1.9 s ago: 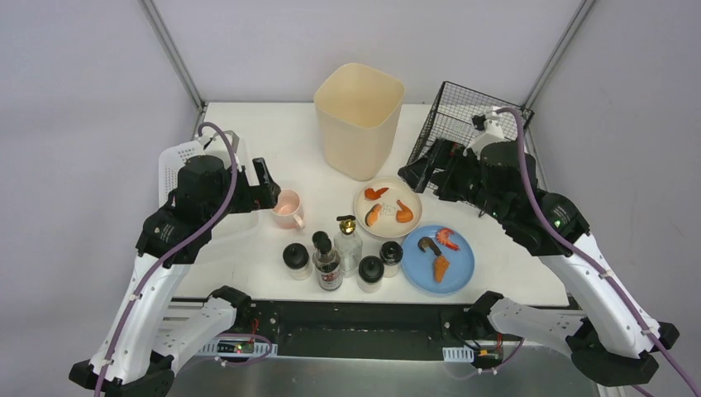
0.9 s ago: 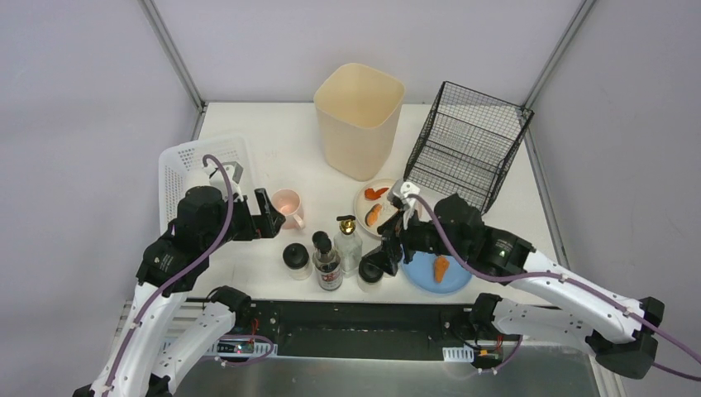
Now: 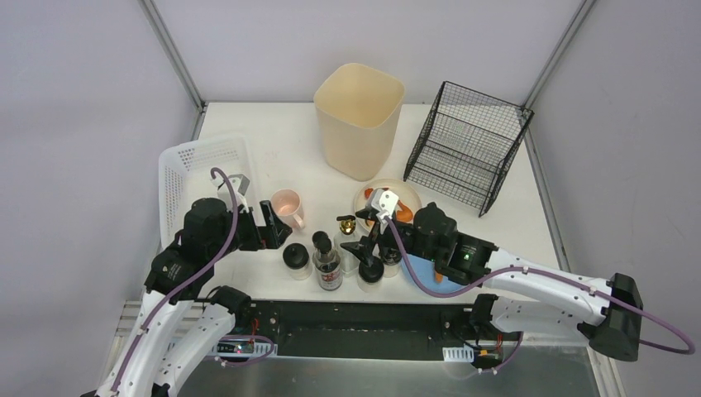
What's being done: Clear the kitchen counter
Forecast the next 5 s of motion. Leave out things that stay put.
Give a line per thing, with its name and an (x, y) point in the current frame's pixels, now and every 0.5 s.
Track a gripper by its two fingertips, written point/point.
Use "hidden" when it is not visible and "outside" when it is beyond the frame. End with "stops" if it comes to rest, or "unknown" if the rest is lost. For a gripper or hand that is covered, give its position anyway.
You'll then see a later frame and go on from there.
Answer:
clear glass bottle with gold spout: (348, 249) (348, 249) (349, 245) (351, 243) (350, 230) (360, 186) (404, 123) (433, 86) (459, 79) (455, 75) (457, 82)
robot's right gripper: (341, 243)/(354, 215) (337, 236)/(348, 215) (336, 229)/(342, 220) (336, 229)/(341, 220) (339, 220)/(345, 211) (342, 166)/(350, 157) (396, 93)/(407, 87) (434, 51)/(447, 48) (464, 40)/(476, 39) (452, 39)/(464, 37) (455, 47)/(465, 46)

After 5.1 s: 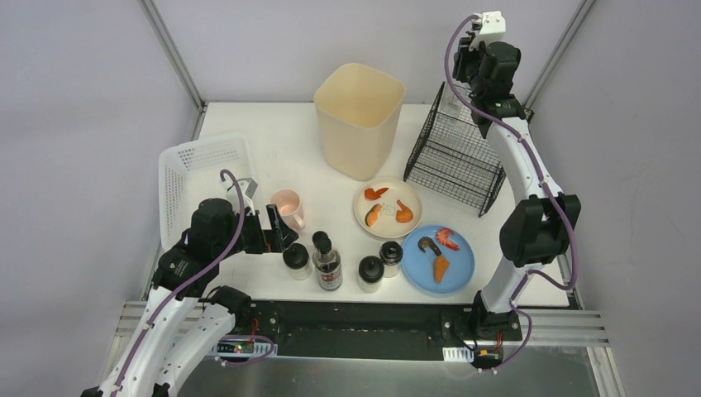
clear glass bottle with gold spout: (459, 86) (456, 101) (453, 107) (448, 114) stops
robot's right gripper: (459, 53)/(469, 52) (460, 70)/(469, 70) (453, 77)/(462, 77) (444, 81)/(453, 81) (432, 83)/(454, 82) (444, 81)/(473, 82) (456, 98)/(489, 104) (399, 167)/(425, 157) (357, 252)/(372, 226) (339, 266)/(351, 238) (325, 266)/(337, 238)

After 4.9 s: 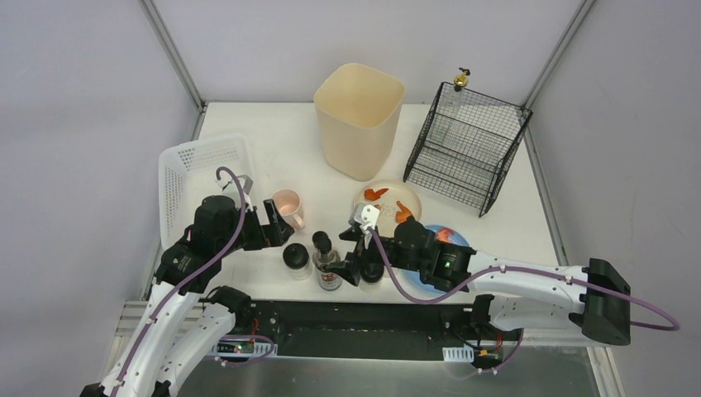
sauce bottle with red label: (326, 264) (326, 264) (326, 264) (329, 265) (334, 254) (353, 202) (400, 126) (458, 99) (493, 81) (491, 82) (480, 108)
robot's right gripper: (326, 266)/(338, 237) (317, 263)/(327, 239) (316, 252)/(321, 242) (318, 254)/(323, 243) (323, 242)/(328, 230) (333, 191)/(341, 179) (390, 97)/(404, 91) (466, 58)/(479, 59) (518, 40)/(530, 45) (508, 46)/(520, 50) (492, 77)/(502, 81)

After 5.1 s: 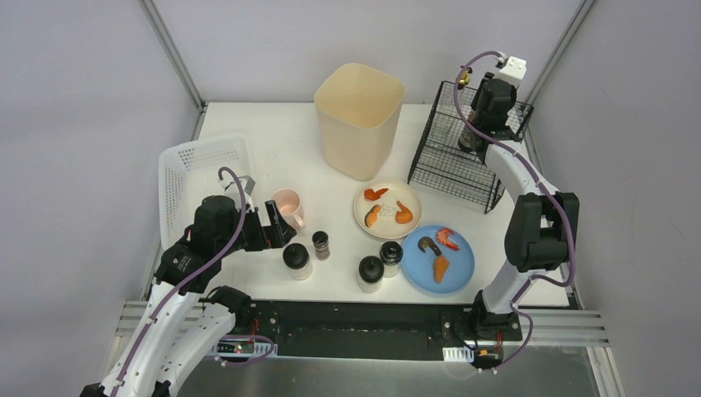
sauce bottle with red label: (478, 116) (474, 126) (465, 123) stops
robot's right gripper: (489, 89)/(499, 93) (486, 103)/(496, 106) (475, 99)/(485, 103) (469, 91)/(492, 100) (478, 90)/(510, 101) (436, 135)/(467, 139) (392, 200)/(420, 196) (377, 235)/(406, 228) (375, 248)/(405, 242) (376, 258)/(405, 252) (377, 256)/(403, 252)

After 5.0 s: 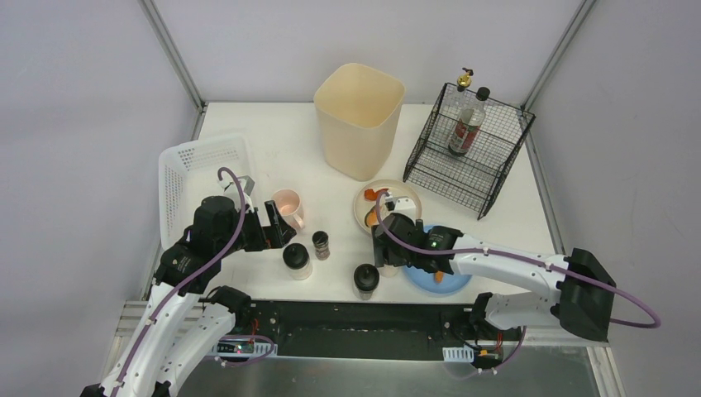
spice jar with black lid: (391, 259) (390, 250) (393, 232) (420, 177) (437, 153) (452, 131) (445, 132) (440, 139) (436, 148) stops
robot's right gripper: (377, 256)/(404, 251) (379, 256)/(401, 253) (379, 230)/(402, 226) (413, 172)/(438, 173) (441, 136)/(465, 143) (447, 119)/(470, 128) (441, 123)/(461, 131) (434, 131)/(453, 139) (432, 134)/(451, 143) (429, 133)/(451, 144) (429, 128)/(453, 139)

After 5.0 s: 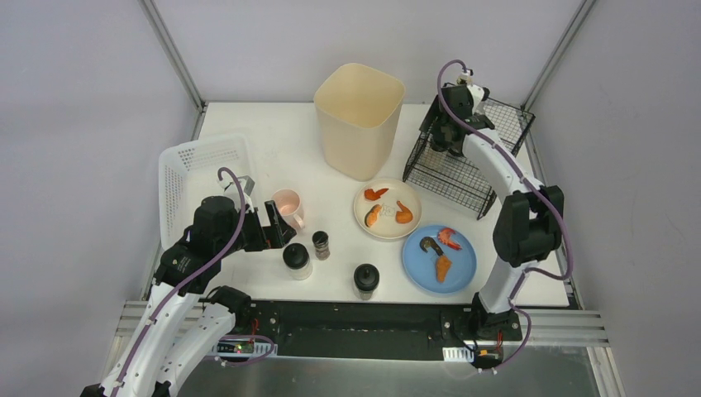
spice jar with black lid: (366, 281) (366, 281) (366, 281) (366, 281) (366, 281) (366, 281) (367, 280) (376, 261) (401, 210) (441, 161) (464, 146)
robot's right gripper: (429, 128)/(453, 139) (425, 143)/(452, 153) (385, 199)/(415, 199) (360, 252)/(389, 241) (350, 275)/(379, 259) (350, 278)/(379, 263) (356, 280)/(376, 269) (361, 266)/(382, 255) (393, 200)/(416, 198) (436, 149)/(460, 153) (465, 131)/(488, 139)

